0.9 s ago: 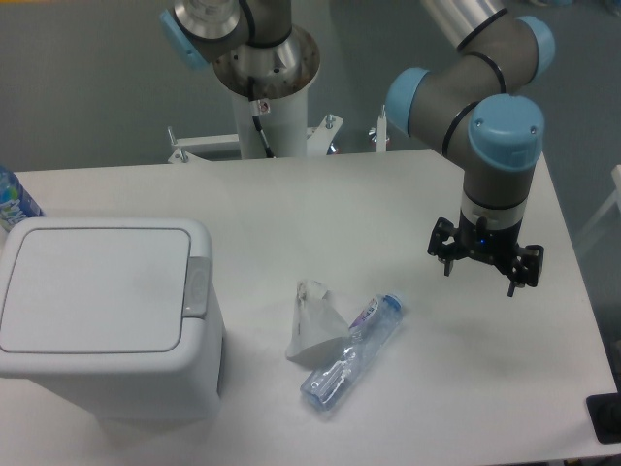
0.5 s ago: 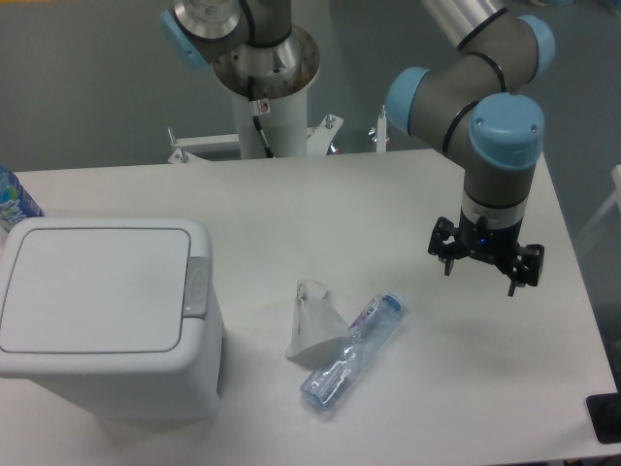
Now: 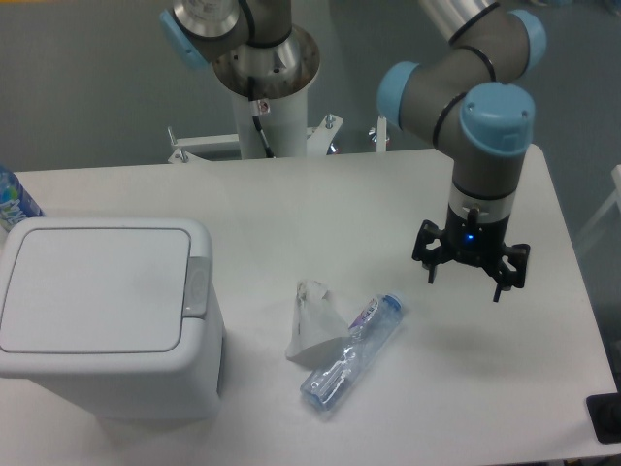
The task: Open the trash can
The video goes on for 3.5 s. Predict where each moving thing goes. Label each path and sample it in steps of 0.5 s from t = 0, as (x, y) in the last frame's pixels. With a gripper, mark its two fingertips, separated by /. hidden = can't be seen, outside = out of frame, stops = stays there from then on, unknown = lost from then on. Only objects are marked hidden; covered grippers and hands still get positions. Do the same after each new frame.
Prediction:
white trash can lid: (94, 289) (94, 289) (94, 289) (94, 289) (94, 289) (94, 289) (47, 272) (16, 262)
gripper: (497, 298)/(438, 280) (445, 294)/(379, 289) (388, 291)/(318, 283) (309, 297)/(234, 285) (279, 300)/(205, 287) (279, 304)/(205, 291) (279, 306)/(206, 293) (290, 304)/(215, 291)

